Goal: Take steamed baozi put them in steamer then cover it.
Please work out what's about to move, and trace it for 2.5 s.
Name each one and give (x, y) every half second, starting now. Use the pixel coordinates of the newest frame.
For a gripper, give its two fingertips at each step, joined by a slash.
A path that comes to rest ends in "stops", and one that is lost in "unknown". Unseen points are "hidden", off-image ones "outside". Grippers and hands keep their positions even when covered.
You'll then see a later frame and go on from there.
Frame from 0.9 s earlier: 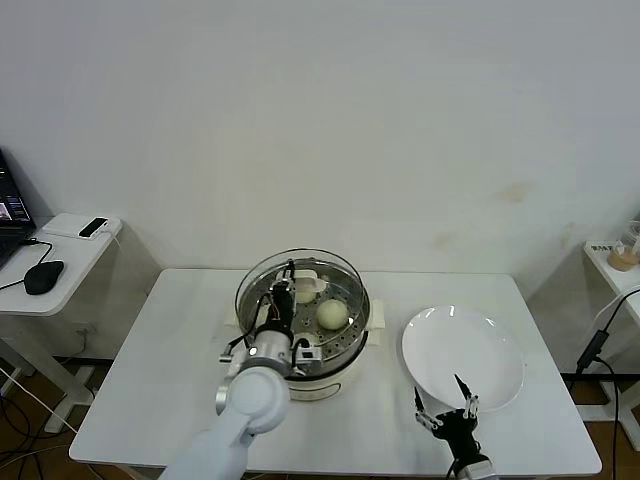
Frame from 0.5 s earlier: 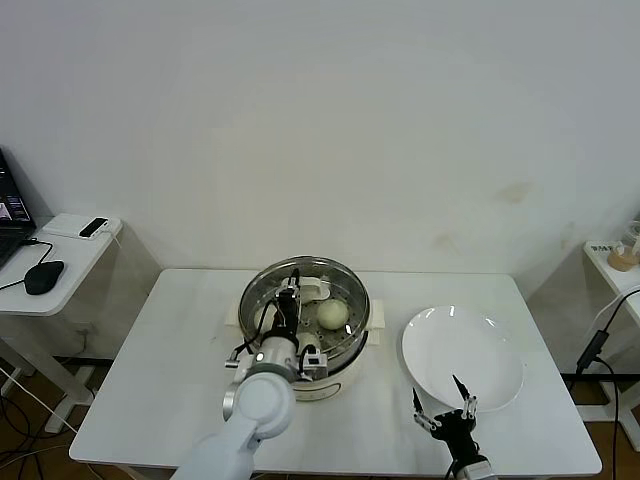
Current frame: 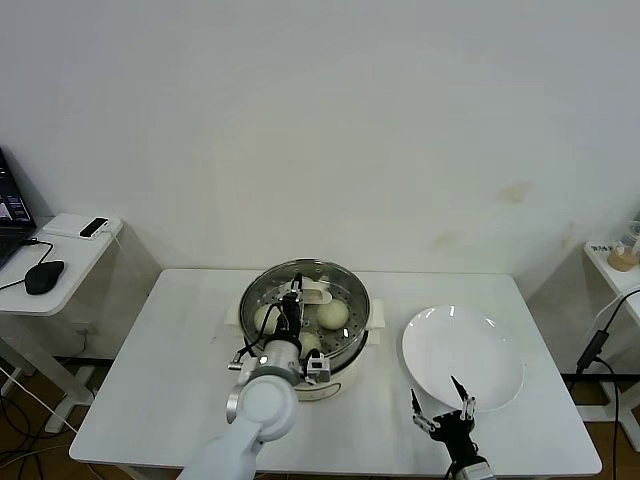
robot's left gripper: (301, 277)/(302, 279) (302, 276)/(302, 279) (300, 273)/(303, 291) (284, 286)/(298, 317) (203, 322)/(247, 340) (157, 370)/(205, 372)
robot's right gripper: (453, 377)/(414, 388) (451, 378)/(413, 389) (449, 379)/(411, 391) (454, 382)/(416, 394) (453, 382)/(415, 395) (449, 388)/(411, 402)

